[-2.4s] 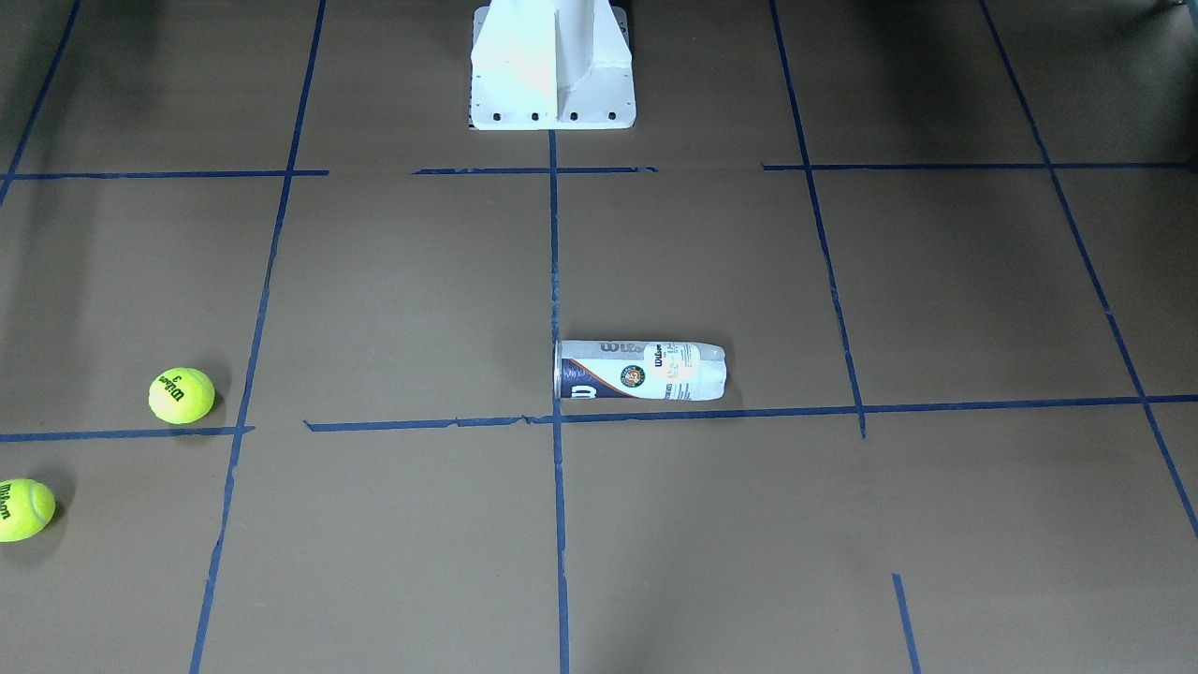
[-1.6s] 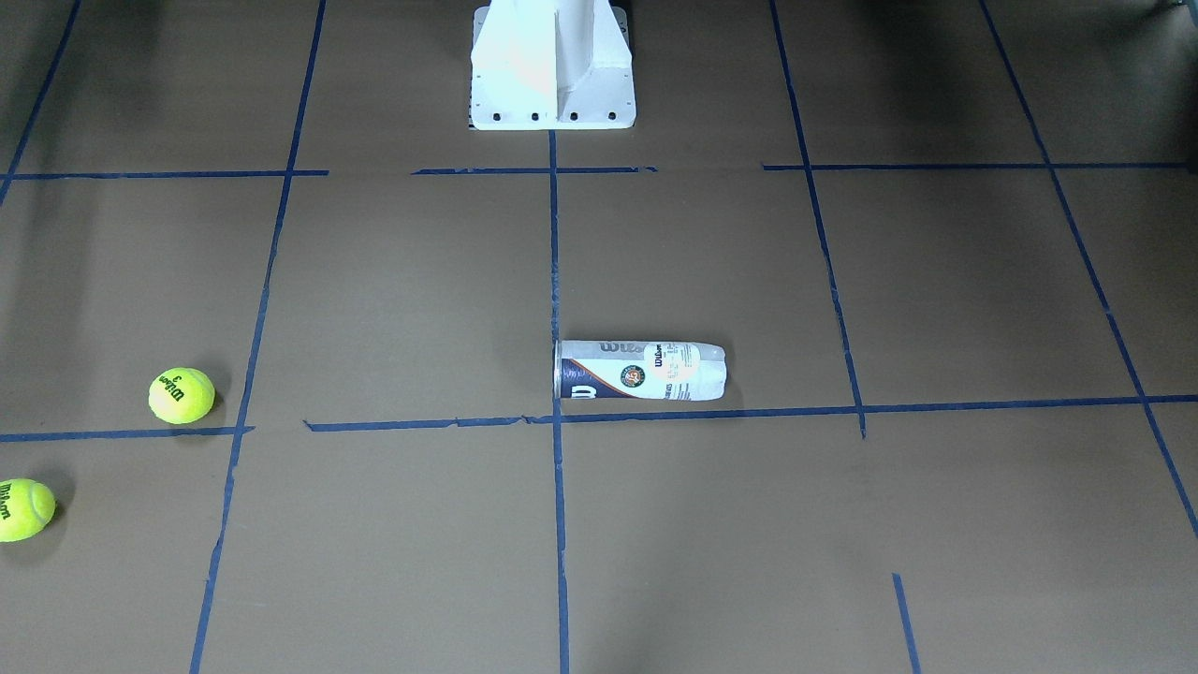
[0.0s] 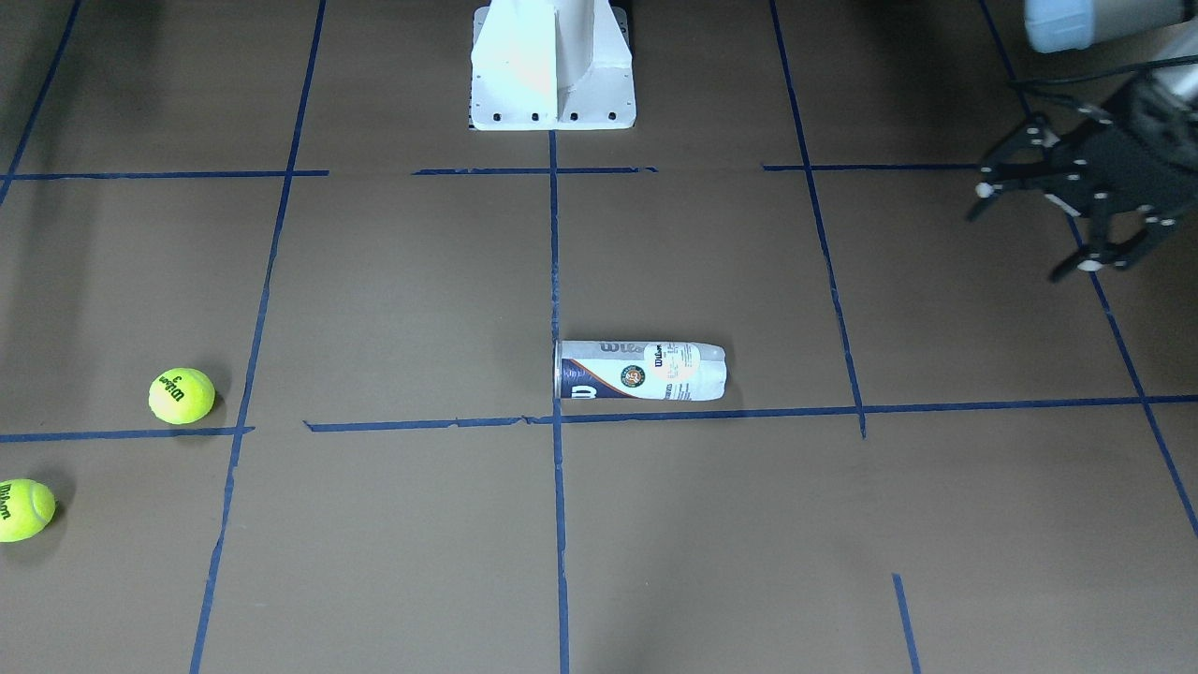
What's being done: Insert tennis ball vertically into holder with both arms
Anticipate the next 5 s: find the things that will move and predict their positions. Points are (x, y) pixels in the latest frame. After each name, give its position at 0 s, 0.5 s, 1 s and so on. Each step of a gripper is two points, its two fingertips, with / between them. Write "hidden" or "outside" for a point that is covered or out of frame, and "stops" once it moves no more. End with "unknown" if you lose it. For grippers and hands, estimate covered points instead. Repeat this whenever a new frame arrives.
robot's left gripper: (1052, 278)/(973, 222) (830, 293)/(772, 234) (675, 296)/(633, 240) (594, 331)/(563, 274) (586, 346)/(574, 287) (578, 359)/(572, 301) (574, 386)/(568, 328) (580, 405)/(575, 348) (586, 420)/(580, 364) (587, 419)/(582, 371) (576, 416)/(571, 373)

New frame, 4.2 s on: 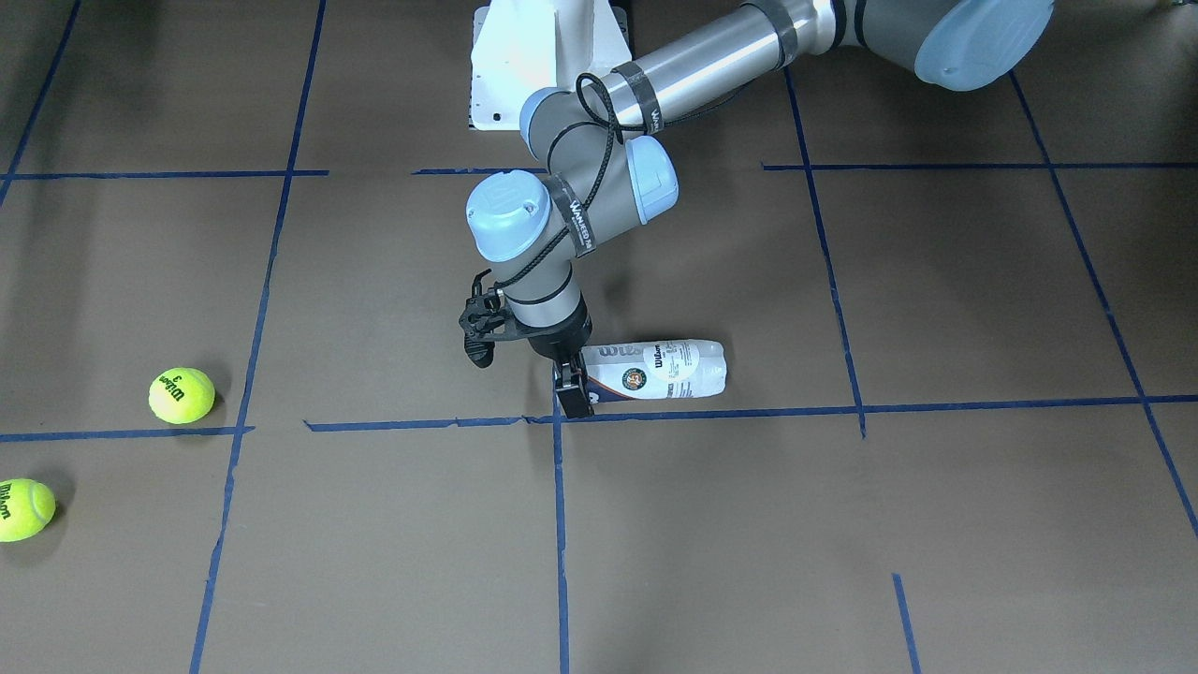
tennis ball can: (640, 371) (634, 372) (616, 363) (566, 325) (540, 293) (535, 265) (529, 237) (533, 251) (539, 279) (546, 290) (548, 292)
robot's left gripper: (587, 421)/(581, 365) (585, 418)/(581, 373) (565, 413)/(559, 369) (508, 374)/(499, 329) (477, 316)/(461, 266) (504, 280)/(481, 227) (516, 248)/(492, 194) (519, 271)/(494, 219) (535, 294)/(509, 246) (545, 308)/(519, 261) (553, 316)/(522, 265)

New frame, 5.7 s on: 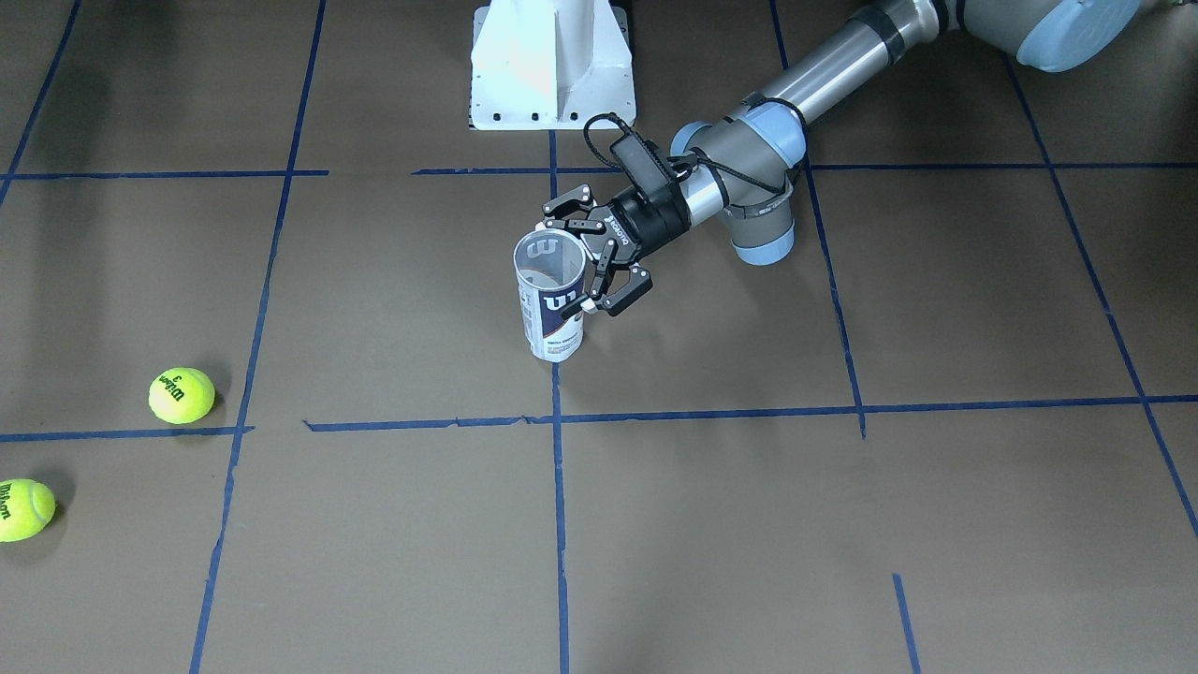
yellow tennis ball: (182, 395) (182, 395) (182, 395) (182, 395) (182, 395) (189, 393) (204, 385) (285, 315) (366, 245) (424, 240) (482, 234)
robot's right gripper: outside outside (100, 354)/(13, 383) (181, 386)/(103, 410) (213, 384)/(139, 408) (224, 386)/(167, 405) (240, 381)/(188, 399) (301, 331)/(245, 346) (404, 250)/(346, 261) (494, 212)/(434, 220) (572, 229)/(510, 233)

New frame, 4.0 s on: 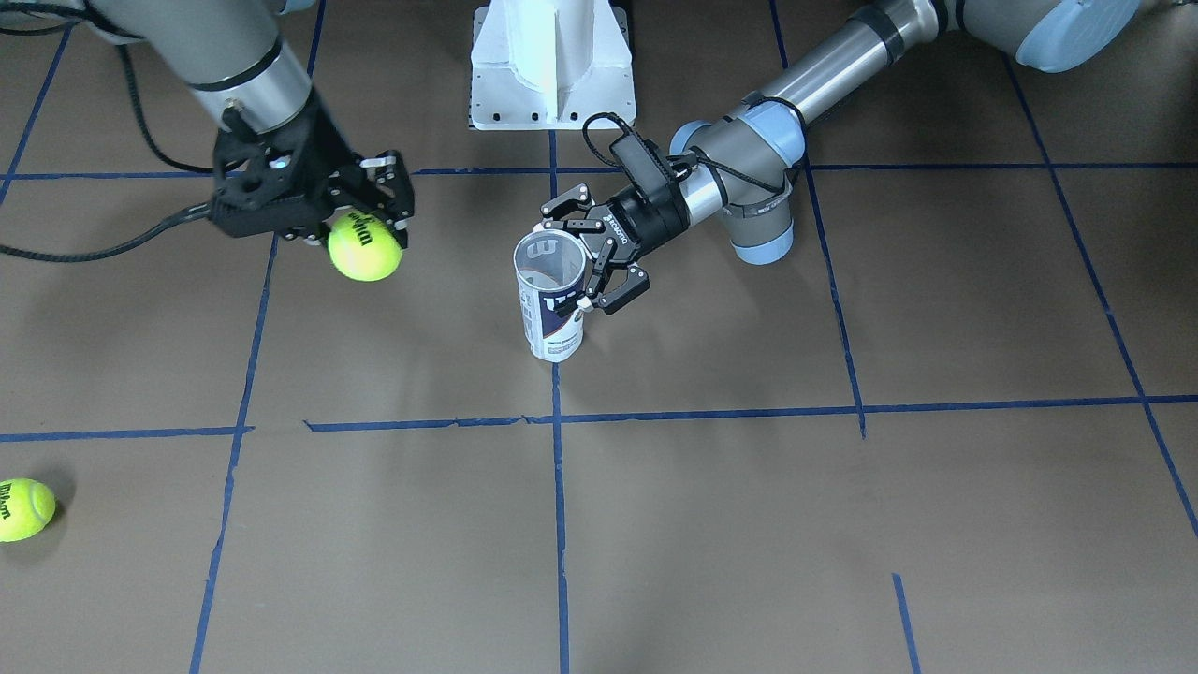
yellow tennis ball: (365, 245) (423, 240) (481, 234) (539, 229) hidden hidden hidden hidden hidden hidden hidden
robot's right gripper: (403, 250)/(345, 261) (493, 212)/(433, 220) (571, 229)/(510, 233) (582, 236)/(522, 238) (577, 238)/(518, 240) (587, 234)/(508, 236) (588, 232)/(506, 235) (527, 262)/(439, 270) (328, 337)/(231, 359) (141, 412)/(35, 449) (65, 479)/outside

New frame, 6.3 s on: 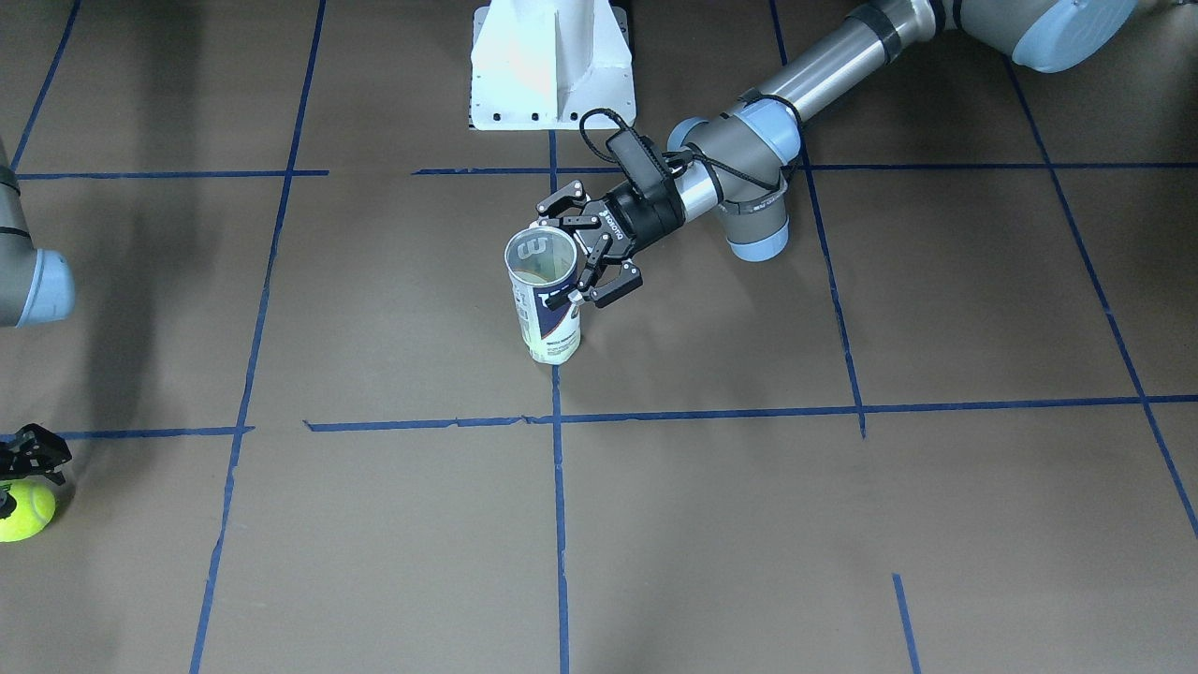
yellow tennis ball: (22, 509) (56, 487) (90, 465) (180, 411) (311, 334) (443, 257) (521, 228) (532, 262) (543, 296) stops
robot's right gripper: (58, 481)/outside (55, 495)/outside (94, 482)/(32, 507) (254, 363)/(193, 379) (442, 270)/(384, 278) (538, 223)/(481, 229) (555, 218)/(499, 223) (579, 211)/(502, 219) (579, 212)/(501, 221) (536, 229)/(452, 241) (408, 277)/(319, 296)

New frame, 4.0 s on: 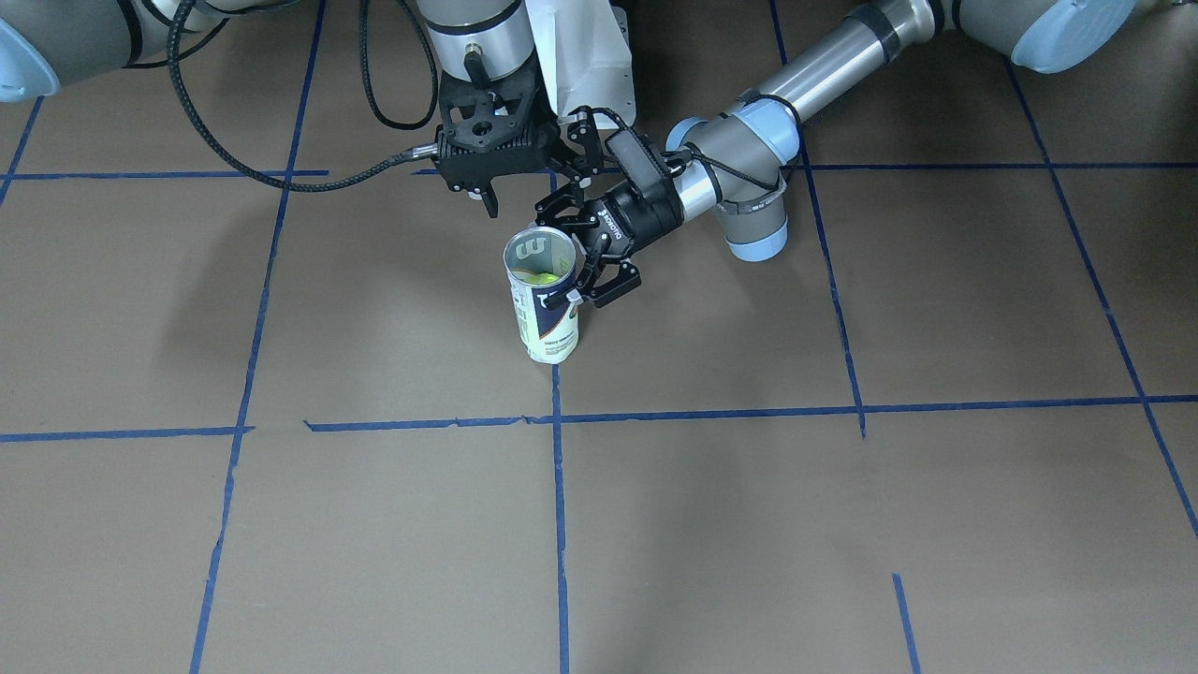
robot's left gripper: (539, 309)/(512, 263) (543, 310)/(513, 261) (549, 310)/(513, 251) (537, 287)/(498, 225) (544, 286)/(496, 223) (606, 324)/(547, 268) (787, 391)/(709, 338) (1022, 424)/(928, 375) (1192, 369)/(1095, 339) outside/(1161, 273) outside
robot's right gripper: (579, 212)/(501, 220) (537, 229)/(453, 241) (409, 277)/(321, 295) (225, 324)/(129, 354) (33, 323)/outside outside outside outside outside outside outside

